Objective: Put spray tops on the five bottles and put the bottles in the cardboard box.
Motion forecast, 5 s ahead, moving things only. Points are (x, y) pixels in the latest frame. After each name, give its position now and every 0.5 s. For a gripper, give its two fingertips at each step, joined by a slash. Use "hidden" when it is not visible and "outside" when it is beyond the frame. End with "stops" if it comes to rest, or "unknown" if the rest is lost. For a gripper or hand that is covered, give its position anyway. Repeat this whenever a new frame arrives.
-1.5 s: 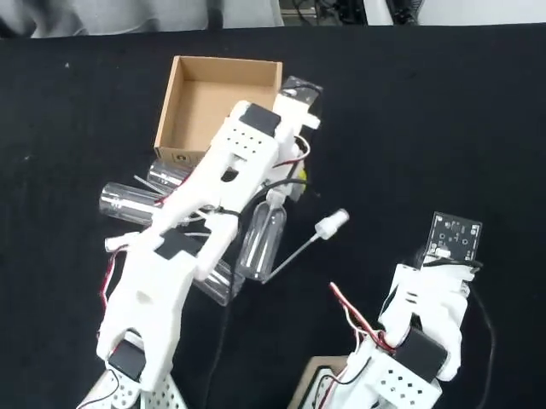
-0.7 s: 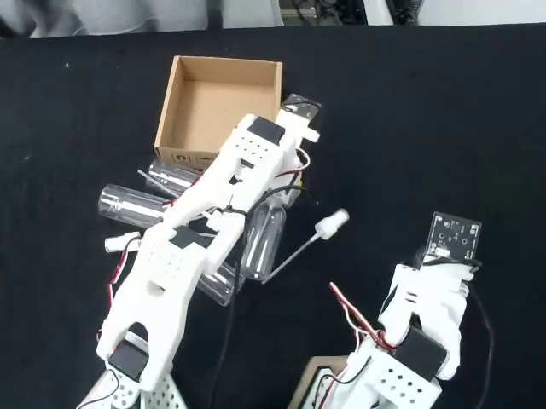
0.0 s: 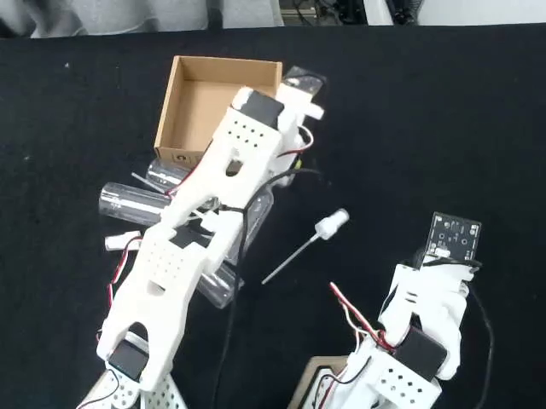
clear plastic bottle: (252, 223) (253, 246) (254, 268) (255, 291) (270, 304) (285, 318) stops
white spray top: (267, 194) (268, 183) (270, 171) (271, 159) (267, 143) (264, 127) (249, 126) (224, 153) (207, 175) (202, 182) (207, 186)
left gripper: (288, 177)/(271, 170) (292, 163)/(274, 156) (297, 149)/(276, 142) (301, 135)/(278, 128) (298, 111)/(273, 107) (296, 88)/(267, 86) (284, 73)/(255, 74) (258, 102)/(229, 104) (237, 134)/(208, 135) (227, 142)/(195, 142) (223, 145)/(191, 149)
right gripper: (420, 251)/(456, 260) (420, 251)/(456, 260) (420, 251)/(456, 260) (420, 251)/(456, 260) (419, 251)/(456, 260) (418, 251)/(455, 260) (418, 251)/(455, 260) (418, 251)/(454, 260) (414, 250)/(451, 258) (402, 244)/(440, 250) (392, 238)/(431, 242)

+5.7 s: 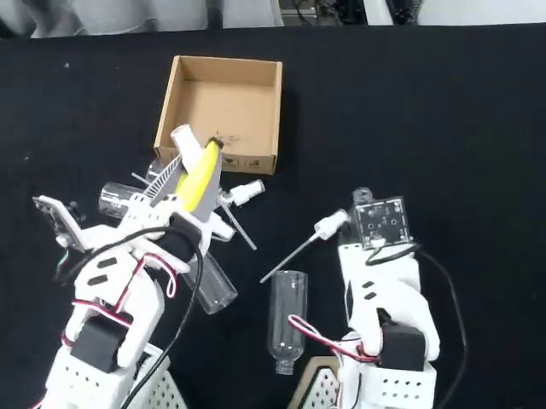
clear plastic bottle: (288, 320) (288, 320) (285, 321) (274, 322) (269, 324) (265, 326) (265, 326) (266, 326) (268, 326) (271, 325) (273, 324)
clear plastic bottle: (368, 230) (330, 233) (295, 238) (274, 246) (266, 247) (260, 249) (260, 249) (261, 248) (262, 246) (264, 244) (268, 240)
white spray top: (211, 179) (211, 181) (205, 180) (181, 172) (183, 177) (179, 176) (176, 176) (188, 181) (209, 197) (230, 213) (248, 217)
left gripper: (217, 140)/(185, 151) (215, 144)/(184, 156) (205, 144)/(176, 158) (174, 136)/(149, 154) (175, 140)/(151, 158) (172, 139)/(147, 156) (166, 138)/(142, 156) (182, 144)/(156, 161) (213, 160)/(178, 171) (243, 175)/(201, 181) (256, 180)/(210, 185)
right gripper: (346, 220)/(388, 214) (311, 229)/(350, 215) (277, 238)/(314, 217) (256, 248)/(291, 222) (247, 251)/(284, 223) (241, 253)/(276, 223) (241, 253)/(276, 223) (241, 253)/(276, 223) (242, 250)/(277, 221) (243, 248)/(279, 219) (247, 241)/(284, 214)

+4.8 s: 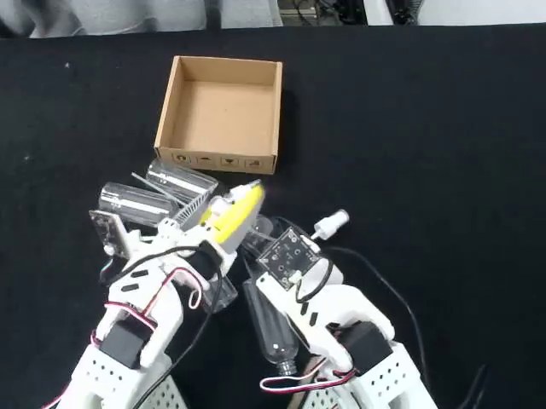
clear plastic bottle: (264, 243) (274, 235) (284, 228) (293, 221) (284, 228) (275, 235) stops
white spray top: (242, 222) (257, 208) (271, 194) (286, 180) (276, 191) (267, 202) (262, 206) (269, 209) (276, 212) stops
left gripper: (262, 184)/(215, 187) (248, 174)/(203, 181) (234, 165)/(192, 174) (220, 155)/(180, 167) (231, 163)/(195, 170) (243, 171)/(211, 173) (243, 171)/(213, 173) (254, 181)/(223, 180) (262, 188)/(231, 184) (204, 159)/(177, 164) (191, 151)/(161, 162)
right gripper: (243, 246)/(280, 218) (252, 234)/(291, 209) (260, 222)/(302, 199) (269, 210)/(313, 190) (259, 218)/(302, 197) (250, 227)/(292, 204) (246, 230)/(288, 207) (248, 229)/(290, 207) stops

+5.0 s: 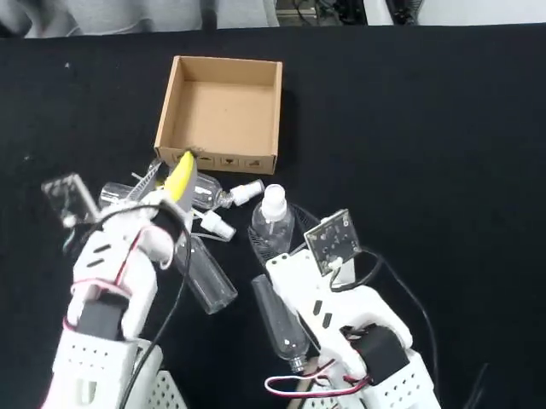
cardboard box: (219, 115) (219, 115) (219, 115) (219, 115) (220, 115) (239, 131) (244, 144) (244, 156) (246, 164) (259, 159) (271, 155)
clear plastic bottle: (272, 235) (272, 235) (272, 235) (272, 235) (272, 237) (272, 237) (282, 229) (295, 219) (308, 208) (325, 198) (341, 188)
clear plastic bottle: (189, 185) (189, 185) (189, 185) (189, 185) (189, 185) (184, 191) (180, 197) (176, 203) (173, 207) stops
clear plastic bottle: (142, 206) (142, 206) (142, 206) (142, 206) (142, 206) (142, 208) (138, 212) (133, 215) (129, 218) stops
clear plastic bottle: (203, 271) (203, 271) (203, 271) (203, 271) (203, 271) (202, 272) (199, 275) (194, 279) stops
white spray top: (273, 214) (272, 215) (272, 216) (272, 216) (272, 217) (272, 217) (284, 209) (298, 198) (314, 188) (334, 181) (354, 173)
white spray top: (221, 204) (221, 204) (221, 204) (221, 204) (221, 204) (220, 220) (218, 232) (216, 242) (215, 250) stops
white spray top: (192, 210) (192, 210) (192, 210) (192, 210) (192, 210) (197, 219) (196, 230) (193, 240) (190, 248) stops
white spray top: (155, 238) (155, 238) (155, 238) (155, 238) (155, 238) (155, 242) (154, 247) (154, 251) stops
left gripper: (191, 151)/(161, 162) (187, 143)/(156, 161) (180, 141)/(152, 163) (182, 145)/(155, 166) (183, 149)/(157, 168) (183, 153)/(156, 169) (185, 156)/(159, 171) (188, 159)/(162, 172) (198, 162)/(172, 172) (231, 163)/(206, 169) (264, 163)/(241, 165)
right gripper: (249, 228)/(292, 204) (248, 230)/(291, 207) (248, 231)/(290, 208) (248, 231)/(290, 208) (248, 233)/(290, 210) (248, 233)/(290, 210) (259, 224)/(302, 203) (272, 213)/(317, 193) (287, 202)/(333, 185) (303, 192)/(352, 179) (320, 183)/(371, 172)

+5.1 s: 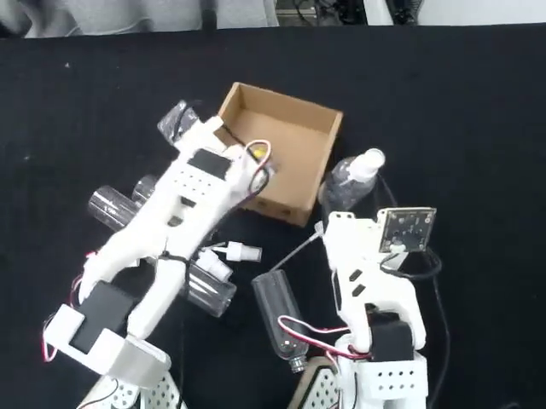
cardboard box: (273, 154) (274, 151) (274, 148) (274, 146) (269, 149) (259, 153) (254, 154) (254, 154) (254, 154) (259, 154) (269, 153)
clear plastic bottle: (345, 186) (353, 183) (360, 181) stops
white spray top: (358, 171) (368, 170) (379, 169) stops
left gripper: (270, 164)/(248, 164) (256, 143)/(233, 147) (242, 123)/(217, 130) (235, 116)/(209, 123) (228, 129)/(206, 132) (216, 136)/(195, 138) (211, 130)/(190, 133) (195, 120)/(171, 126) (186, 125)/(163, 132) (210, 141)/(186, 145) (221, 143)/(196, 149)
right gripper: (323, 181)/(375, 171) (333, 176)/(384, 172) (343, 172)/(394, 172) stops

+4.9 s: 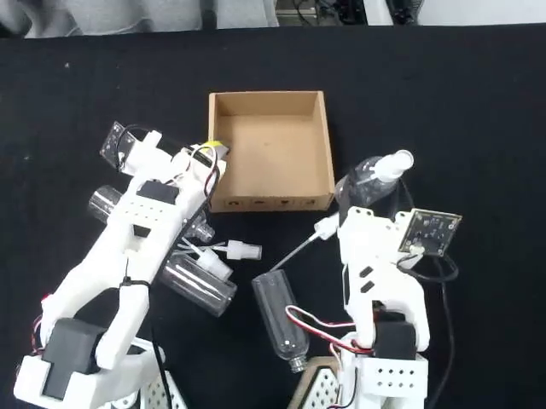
clear plastic bottle: (363, 182) (363, 182) (348, 181) (333, 179) (316, 167) (297, 139) (277, 112) (258, 102) (236, 104) (228, 109) (227, 111)
white spray top: (381, 171) (381, 171) (362, 170) (343, 169) (322, 154) (300, 118) (278, 84) (258, 76) (235, 78) (226, 86) (227, 88)
left gripper: (227, 147)/(203, 151) (199, 128)/(169, 141) (176, 125)/(148, 140) (154, 123)/(127, 140) (141, 121)/(114, 140) (141, 121)/(114, 140) (141, 121)/(114, 140) (136, 121)/(110, 140) (129, 121)/(104, 141) stops
right gripper: (347, 173)/(398, 175) (347, 173)/(398, 175) (330, 171)/(380, 167) (312, 168)/(363, 160) (293, 156)/(343, 145) (273, 130)/(321, 118) (254, 104)/(299, 92) (235, 97)/(278, 86) (215, 101)/(255, 88) (209, 108)/(247, 95) (207, 110)/(246, 96)

